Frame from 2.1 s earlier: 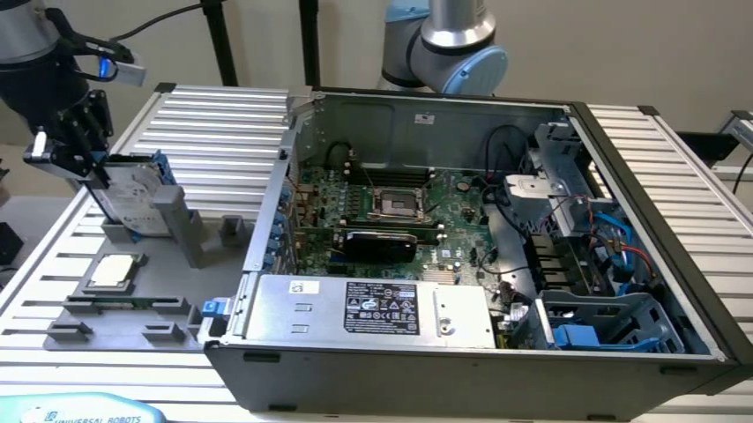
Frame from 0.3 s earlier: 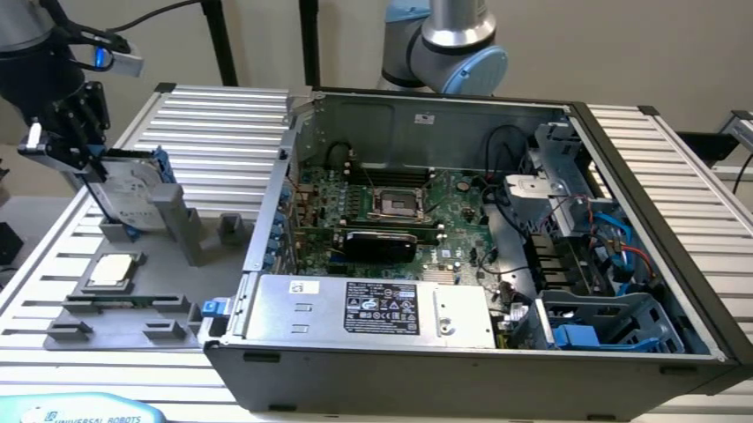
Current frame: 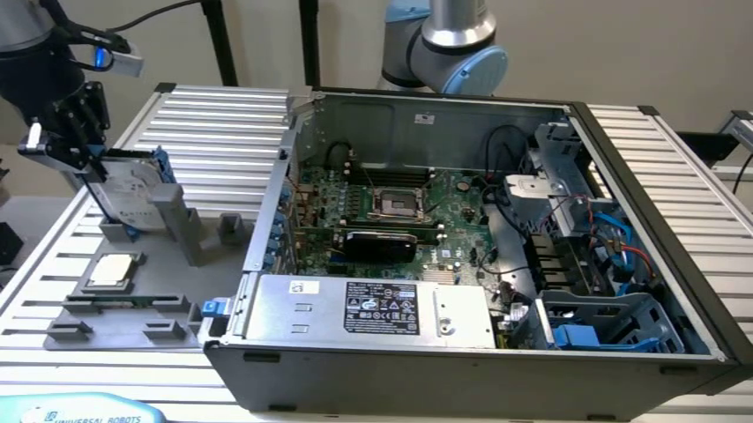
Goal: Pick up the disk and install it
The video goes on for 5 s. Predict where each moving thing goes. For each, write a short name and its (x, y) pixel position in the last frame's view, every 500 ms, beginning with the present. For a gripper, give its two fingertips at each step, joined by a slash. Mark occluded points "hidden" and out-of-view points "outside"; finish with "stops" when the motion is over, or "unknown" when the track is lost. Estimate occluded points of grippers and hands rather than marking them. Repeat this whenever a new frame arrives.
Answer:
hard disk in blue caddy: (138, 193) (137, 192) (137, 190) (135, 187) (133, 181) (130, 174) (127, 167) (122, 155) (118, 140) (115, 124) (115, 107)
gripper: (105, 170)/(98, 182) (104, 170)/(98, 182) (104, 168)/(97, 180) (104, 164)/(96, 176) (103, 158)/(95, 170) (101, 151)/(93, 163) (98, 142)/(90, 154) (91, 129)/(83, 142) (84, 113)/(75, 125) (80, 96)/(70, 108) (82, 77)/(72, 89)

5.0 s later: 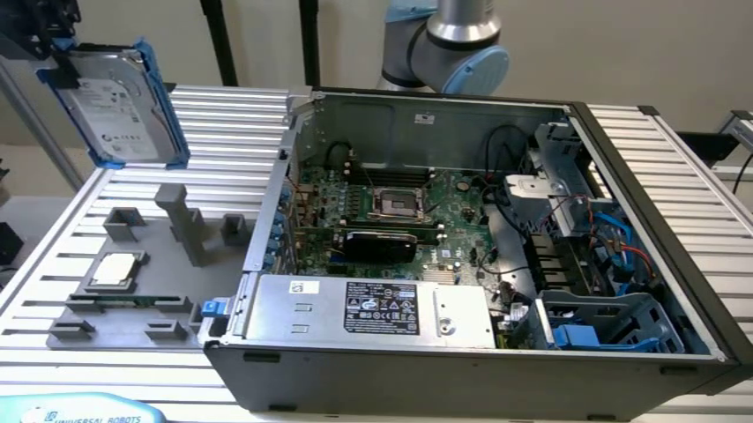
hard disk in blue caddy: (115, 107) (125, 90) (137, 74) (154, 62) (177, 55) (200, 49) (223, 46) (245, 46) (268, 47) (292, 49) (315, 52)
gripper: (82, 77)/(72, 89) (94, 60)/(85, 71) (109, 43)/(100, 54) (126, 27)/(118, 38) (146, 18)/(139, 29) (168, 14)/(161, 25) (191, 12)/(185, 23) (214, 11)/(209, 22) (237, 12)/(233, 23) (261, 13)/(257, 25) (284, 17)/(281, 29)

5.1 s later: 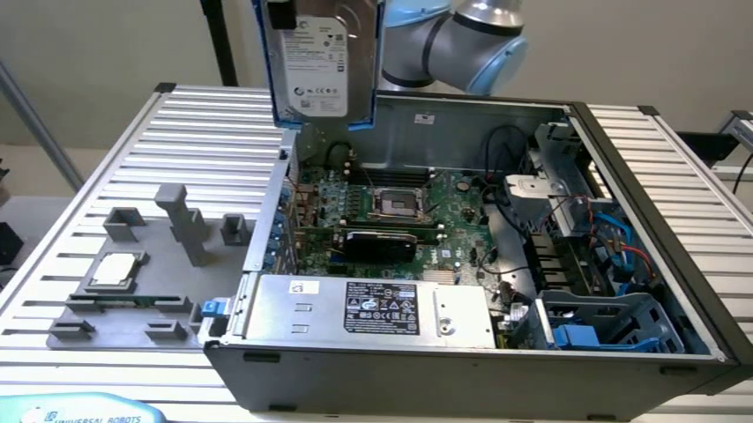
hard disk in blue caddy: (320, 53) (344, 57) (368, 62) (392, 68) (412, 76) (432, 84) (451, 92) (471, 99) (486, 110) (498, 120) (514, 131)
gripper: (289, 18)/(286, 29) (312, 22)/(311, 34) (335, 26)/(335, 39) (359, 31)/(360, 44) (383, 36)/(385, 49) (405, 43)/(408, 57) (423, 53)/(427, 67) (438, 62)/(442, 77) (448, 72)/(453, 88) (458, 83)/(464, 99) (470, 93)/(476, 110)

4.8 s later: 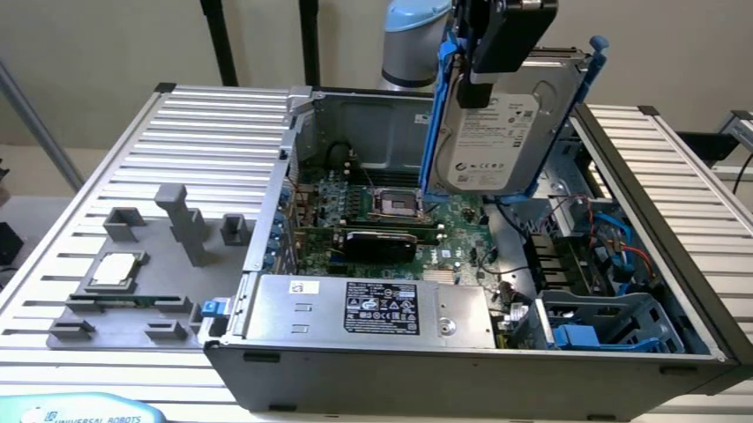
hard disk in blue caddy: (506, 127) (526, 138) (545, 150) (565, 161) (584, 173) (607, 187) (629, 201) (651, 215) (662, 225) (665, 233) (668, 241)
gripper: (465, 89)/(471, 106) (479, 99)/(485, 117) (501, 113)/(509, 132) (520, 124)/(530, 145) (540, 136)/(550, 157) (562, 147)/(574, 170) (587, 160)/(601, 185) (616, 174)/(632, 200) (642, 184)/(660, 211) (652, 194)/(670, 220) (646, 204)/(663, 230)

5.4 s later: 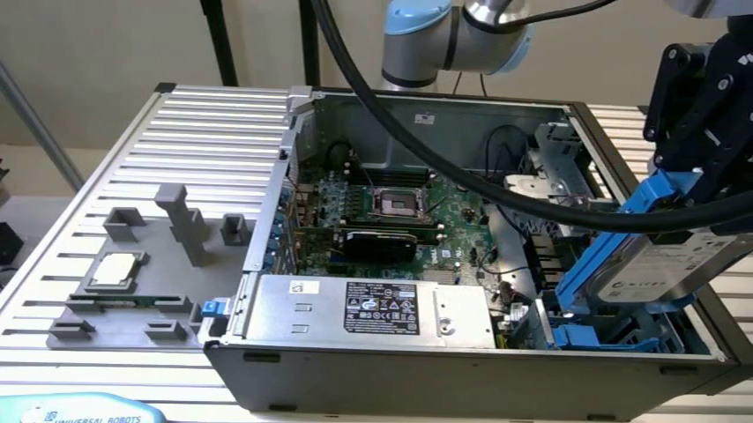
hard disk in blue caddy: (671, 247) (669, 249) (667, 252) (665, 253) (663, 254) (661, 255) (659, 257) (656, 258) (652, 260) (649, 262) (645, 263)
gripper: (644, 209)/(660, 235) (643, 214)/(658, 240) (643, 215)/(658, 241) (641, 218)/(656, 244) (637, 218)/(651, 243) (635, 218)/(649, 243) (633, 221)/(648, 245) (631, 223)/(645, 247) (628, 224)/(642, 248) (624, 224)/(637, 248) (621, 226)/(634, 250)

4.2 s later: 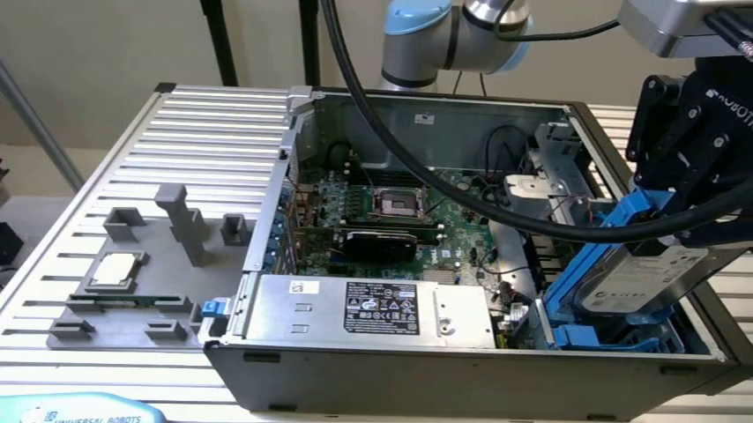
hard disk in blue caddy: (651, 261) (647, 262) (644, 264) (640, 266) (638, 267) stops
gripper: (626, 224)/(640, 248) (623, 225)/(636, 249) (620, 227)/(633, 251) (617, 230)/(630, 253) (614, 233)/(626, 256) stops

